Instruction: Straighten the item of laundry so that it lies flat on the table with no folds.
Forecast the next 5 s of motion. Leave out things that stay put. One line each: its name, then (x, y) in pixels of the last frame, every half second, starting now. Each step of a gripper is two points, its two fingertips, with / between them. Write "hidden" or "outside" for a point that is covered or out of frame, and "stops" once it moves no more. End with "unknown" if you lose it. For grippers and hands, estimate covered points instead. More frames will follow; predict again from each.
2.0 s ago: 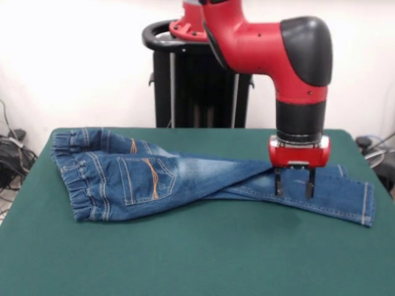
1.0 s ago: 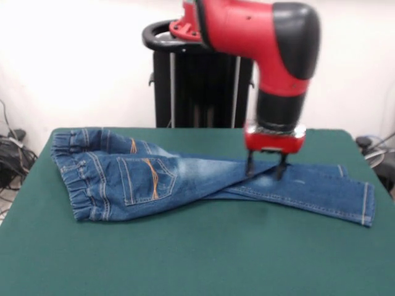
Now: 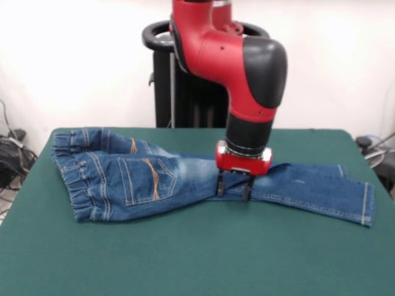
gripper: (244, 197)/(226, 195) (283, 183)/(265, 182) (311, 169)/(292, 169) (315, 179)/(295, 178) (326, 189)/(305, 188) (337, 194)/(315, 192) (359, 206)/(336, 205) (370, 217)/(347, 217) (367, 221)/(345, 220) stops

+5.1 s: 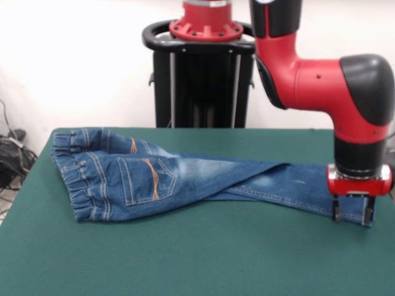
gripper: (369, 221)/(347, 221) (369, 209)/(347, 208) (364, 187)/(342, 187) (352, 210)/(327, 209) (333, 239)/(309, 237) (359, 226)/(336, 225) (372, 219)/(349, 219) (372, 220)/(349, 221) (372, 220)/(350, 221) (362, 222)/(350, 222) (354, 222)/(354, 222)

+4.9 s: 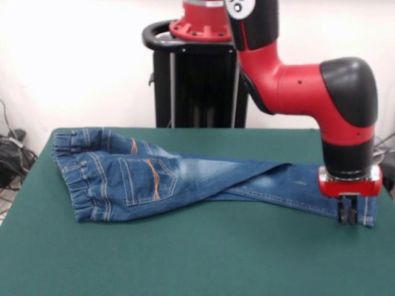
gripper: (354, 222)/(354, 222) (354, 222)/(354, 222) (362, 221)/(355, 221) (378, 221)/(355, 222) (376, 219)/(354, 220) (374, 213)/(352, 216) (375, 215)/(353, 218) (376, 215)/(354, 218) (377, 215)/(354, 217) (376, 215)/(354, 218) (360, 217)/(360, 217)

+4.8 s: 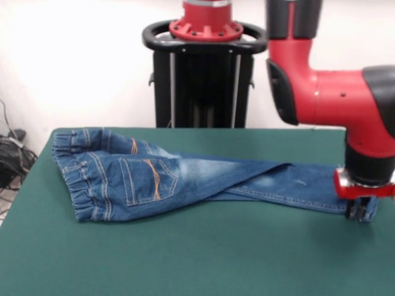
gripper: (360, 217)/(360, 217) (358, 218)/(358, 218) (353, 217)/(353, 217) (346, 204)/(346, 204) (344, 187)/(344, 187) (353, 165)/(353, 165) (340, 167)/(340, 167) (308, 180)/(308, 180) (294, 182)/(294, 182) (287, 171)/(287, 171) (296, 166)/(279, 164)

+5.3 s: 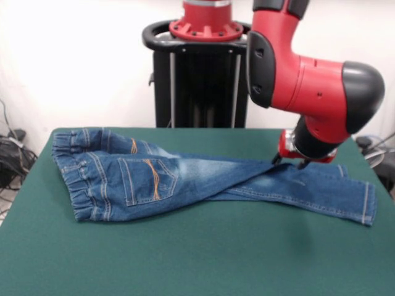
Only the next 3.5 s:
gripper: (298, 166)/(280, 164) (283, 164)/(266, 160) (270, 163)/(254, 157) (272, 182)/(255, 176) (273, 182)/(256, 176) (272, 164)/(255, 158) (276, 142)/(260, 136) (268, 158)/(253, 152)

